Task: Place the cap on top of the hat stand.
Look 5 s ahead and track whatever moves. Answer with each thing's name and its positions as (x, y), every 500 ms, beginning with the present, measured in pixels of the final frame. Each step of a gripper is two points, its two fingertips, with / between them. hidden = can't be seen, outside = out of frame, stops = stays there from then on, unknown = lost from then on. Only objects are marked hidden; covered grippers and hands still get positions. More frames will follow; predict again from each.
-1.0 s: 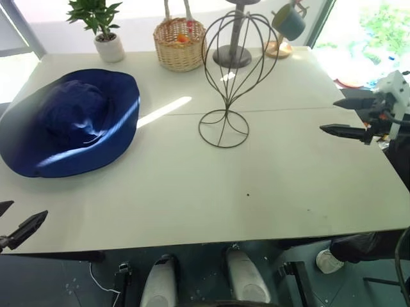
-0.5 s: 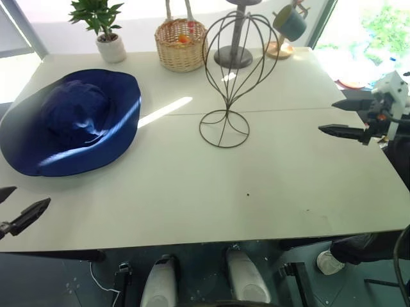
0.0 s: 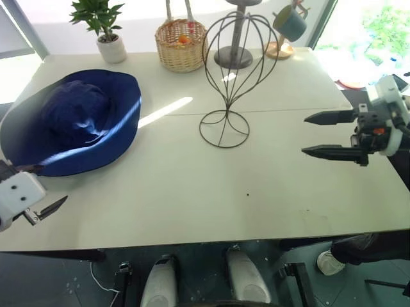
blue wide-brimmed hat: (70, 122) (79, 118) (87, 114) (92, 107) (157, 54) (212, 30) (244, 21) (266, 23) (275, 42) (261, 66) (269, 68)
left gripper: (44, 166)/(68, 196) (67, 150)/(78, 176) (84, 135)/(93, 157) (94, 134)/(97, 140) (119, 64)/(122, 68) (158, 16)/(160, 18) (186, 1)/(187, 2) (208, 4)/(208, 8) (220, 27)/(220, 31) (220, 72)/(219, 75) (215, 71)/(216, 86)
right gripper: (304, 120)/(301, 150) (286, 136)/(284, 171) (283, 133)/(281, 168) (292, 120)/(284, 153) (325, 94)/(312, 129) (379, 67)/(358, 101) (404, 55)/(379, 86) outside outside outside outside

